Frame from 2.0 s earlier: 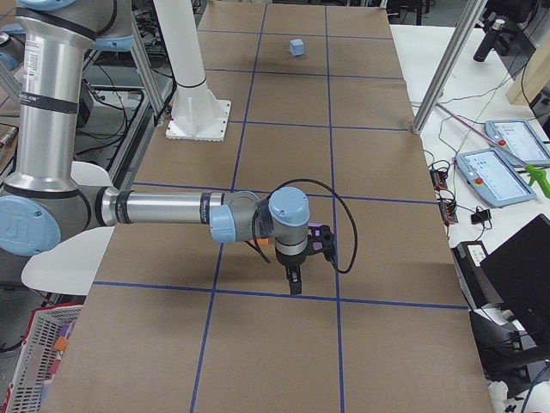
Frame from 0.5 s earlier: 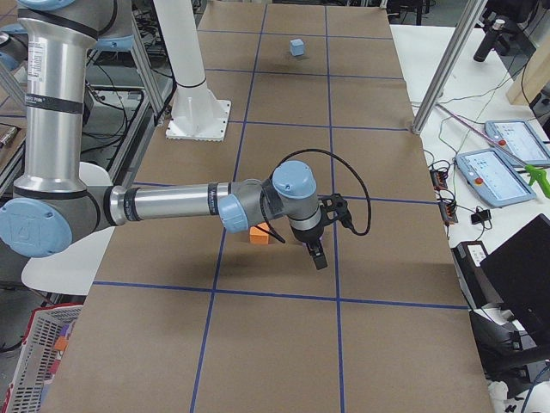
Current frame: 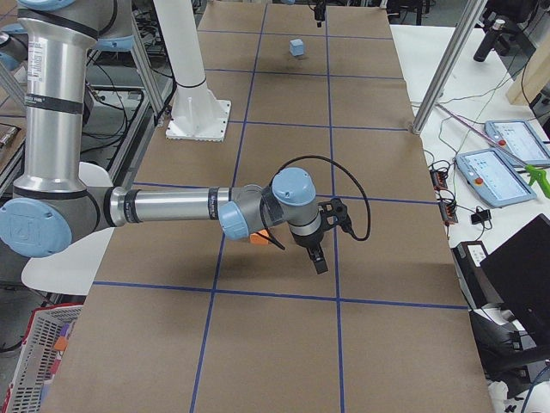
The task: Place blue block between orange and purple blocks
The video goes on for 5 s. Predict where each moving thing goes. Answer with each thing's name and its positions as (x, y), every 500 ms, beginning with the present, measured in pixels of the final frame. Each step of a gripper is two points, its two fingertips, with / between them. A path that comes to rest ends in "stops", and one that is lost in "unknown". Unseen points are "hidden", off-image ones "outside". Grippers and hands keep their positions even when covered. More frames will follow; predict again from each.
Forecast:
light blue block: (297, 47) (297, 47) (297, 47) (297, 48) (297, 48) (300, 52) (309, 66) (317, 80) (315, 92) (309, 104) (304, 117)
robot's left gripper: (322, 24)/(319, 30) (309, 35)/(311, 40) (296, 41)/(299, 47) (291, 43)/(294, 51) (295, 47)/(296, 55) (297, 49)/(297, 55) (309, 54)/(309, 60) (318, 77)/(317, 83) (314, 103)/(312, 109) (309, 113)/(307, 120) (305, 115)/(303, 124)

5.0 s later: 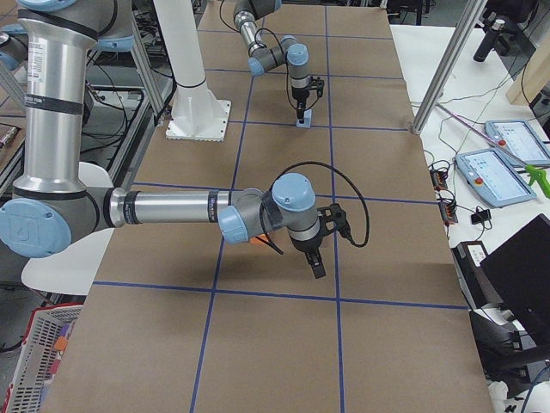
light blue block: (303, 118) (303, 118) (303, 118) (303, 118) (303, 118) (303, 118) (303, 118) (305, 120) (307, 123) (318, 151) (329, 180)
robot's left gripper: (305, 114)/(303, 124) (316, 87)/(312, 99) (340, 34)/(333, 46) (340, 1)/(337, 11) outside outside stops
robot's right gripper: (309, 246)/(319, 273) (317, 230)/(327, 257) (332, 168)/(336, 193) (325, 124)/(326, 143) (311, 102)/(310, 117) (309, 103)/(308, 115) (306, 111)/(304, 123) (305, 116)/(304, 126) (309, 120)/(309, 127) (329, 136)/(330, 145) (331, 175)/(333, 186)

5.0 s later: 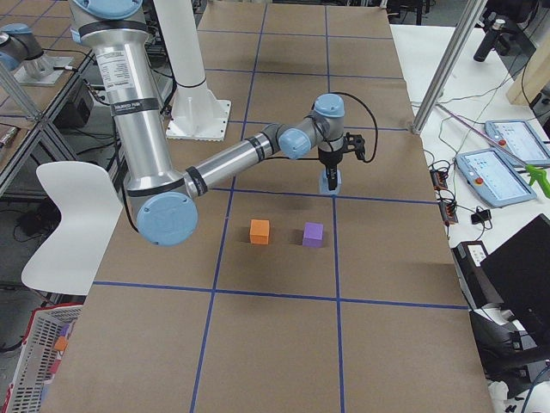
light blue block: (330, 182) (306, 200) (299, 209) (293, 217) (287, 225) (286, 228) (285, 230) (284, 231) (284, 231) hidden hidden
robot's right gripper: (329, 178)/(331, 189) (308, 195)/(307, 207) (297, 215)/(296, 228) (292, 217)/(291, 230) (289, 221)/(288, 233) (288, 224)/(287, 236) (287, 225)/(286, 238) (288, 220)/(287, 239) (292, 214)/(292, 235) (297, 227)/(301, 251) (288, 251)/(294, 279)

